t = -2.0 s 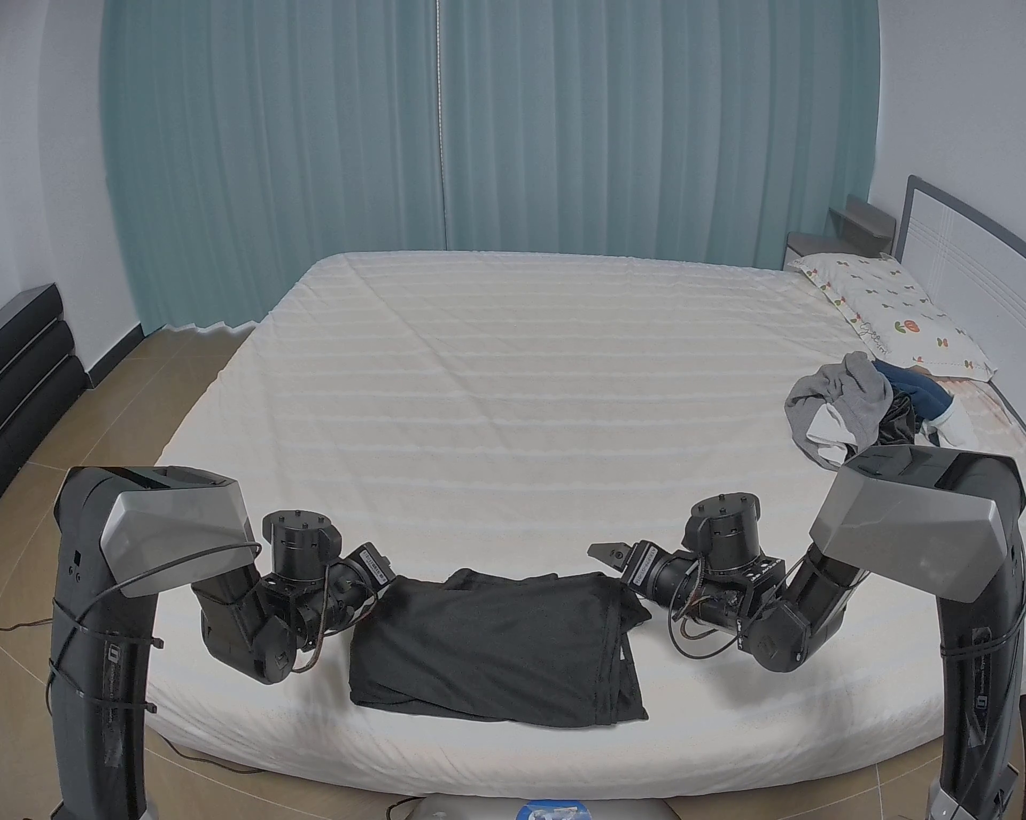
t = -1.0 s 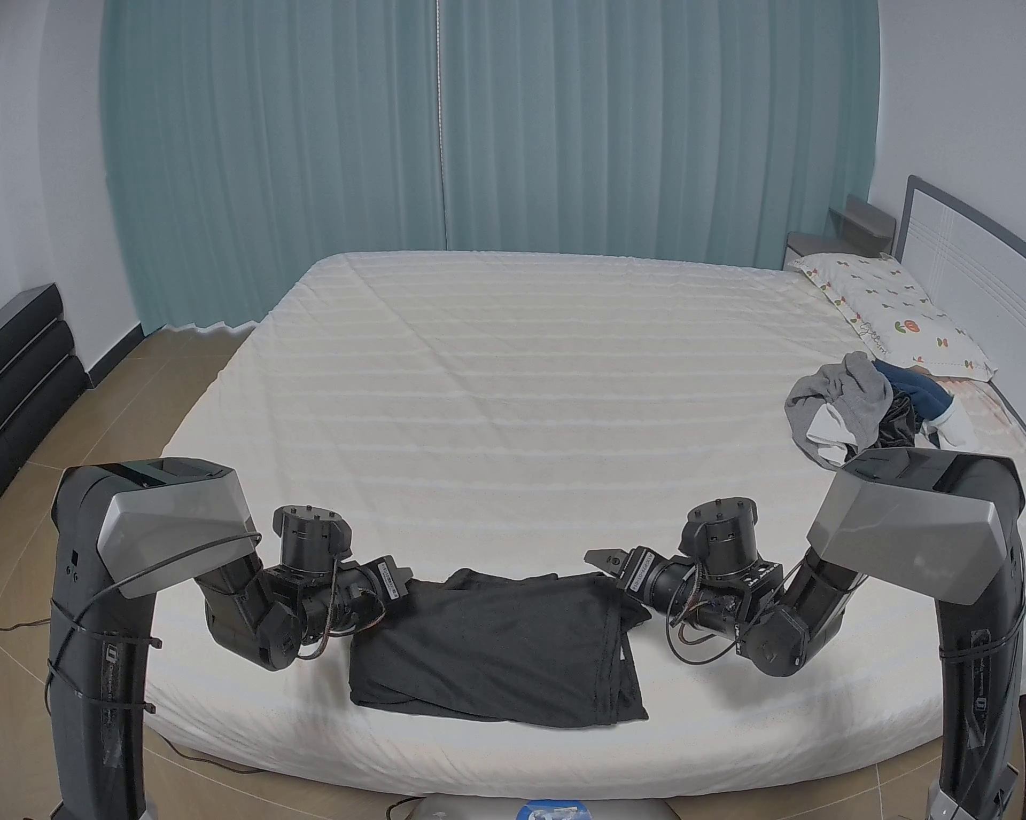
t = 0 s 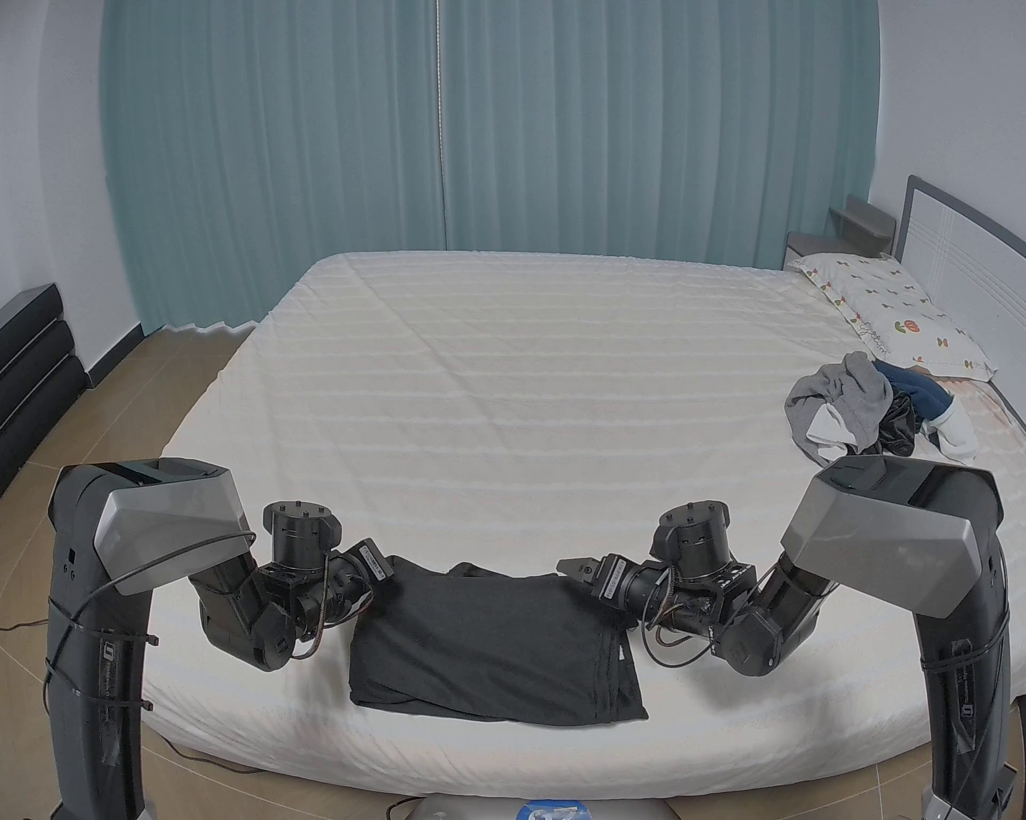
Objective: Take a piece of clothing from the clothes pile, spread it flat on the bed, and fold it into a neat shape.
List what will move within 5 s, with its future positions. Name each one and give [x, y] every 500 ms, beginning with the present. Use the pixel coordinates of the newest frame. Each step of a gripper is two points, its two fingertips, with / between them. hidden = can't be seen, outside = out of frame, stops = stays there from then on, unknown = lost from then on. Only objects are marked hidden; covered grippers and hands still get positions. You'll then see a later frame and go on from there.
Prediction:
robot's left gripper: [377, 558]/[379, 557] [366, 555]/[369, 553] [363, 556]/[366, 554] [364, 559]/[368, 556] [335, 568]/[377, 524] [319, 556]/[356, 508] stops
robot's right gripper: [565, 555]/[620, 582] [568, 558]/[601, 573] [593, 539]/[596, 541] [586, 537]/[609, 550] [593, 575]/[647, 602] [568, 655]/[628, 667] [599, 680]/[603, 680] [619, 686]/[623, 686] [583, 620]/[643, 625] [561, 540]/[619, 557] [600, 539]/[603, 541]

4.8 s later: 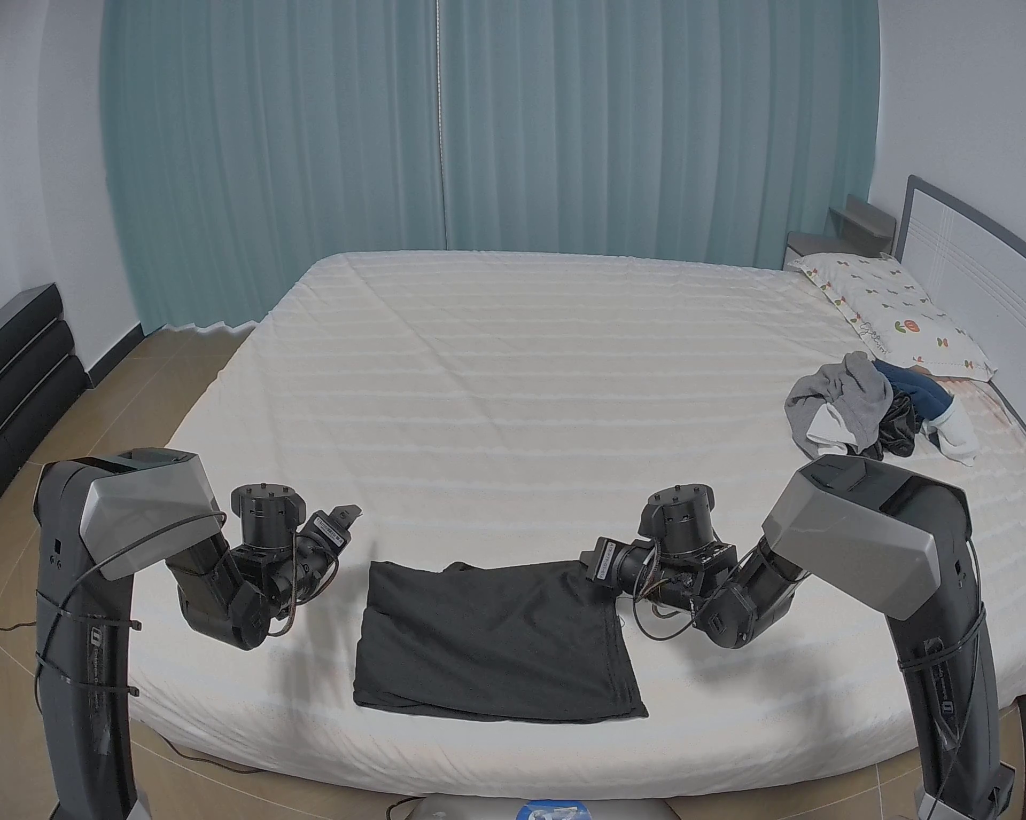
robot's left gripper: [321, 558]/[358, 510] [321, 558]/[357, 510] [321, 558]/[358, 510] [318, 554]/[355, 506] [283, 478]/[331, 432] [193, 403]/[253, 363] [62, 462]/[122, 453] [36, 629]/[96, 665] [42, 659]/[104, 696] [54, 673]/[120, 712] [63, 682]/[130, 721]
robot's right gripper: [585, 546]/[598, 550] [603, 536]/[607, 537] [611, 536]/[619, 540] [632, 518]/[686, 546] [735, 475]/[791, 503] [894, 495]/[941, 503] [996, 617]/outside [996, 672]/outside [966, 680]/[1023, 641] [916, 747]/[978, 671] [933, 729]/[993, 664]

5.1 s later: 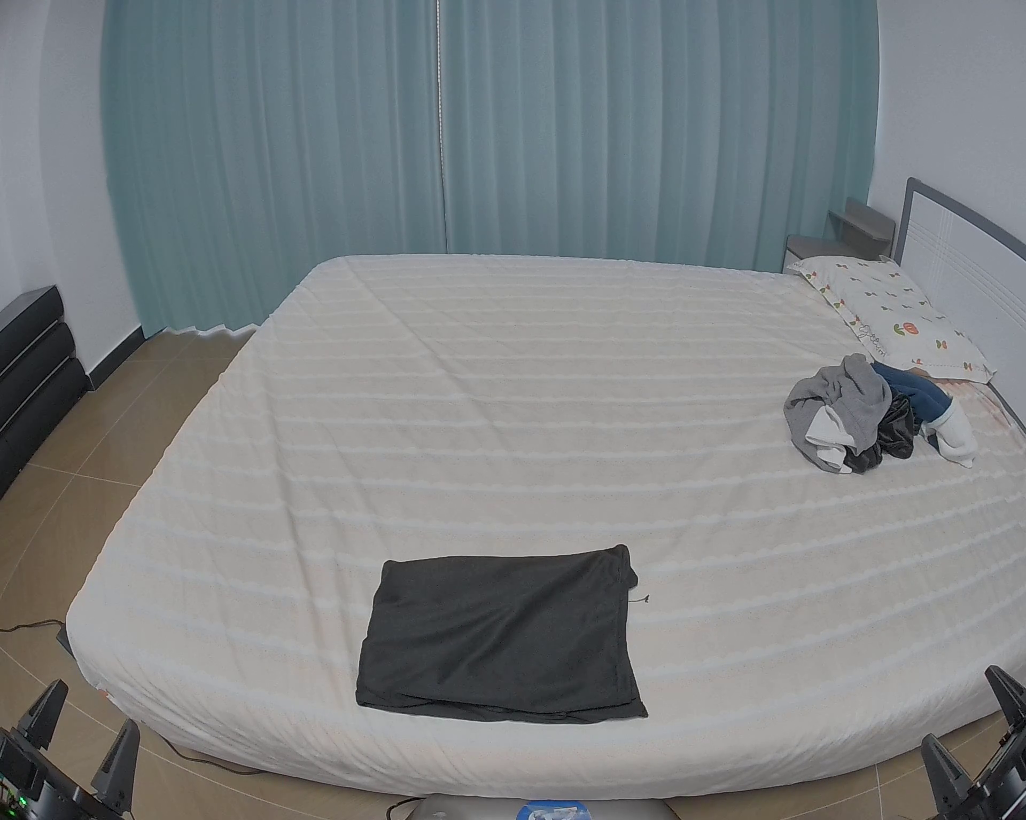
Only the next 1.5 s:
robot's right gripper: [935, 727]/[993, 664] [949, 707]/[1009, 654] [955, 699]/[1015, 651] [959, 693]/[1014, 654]

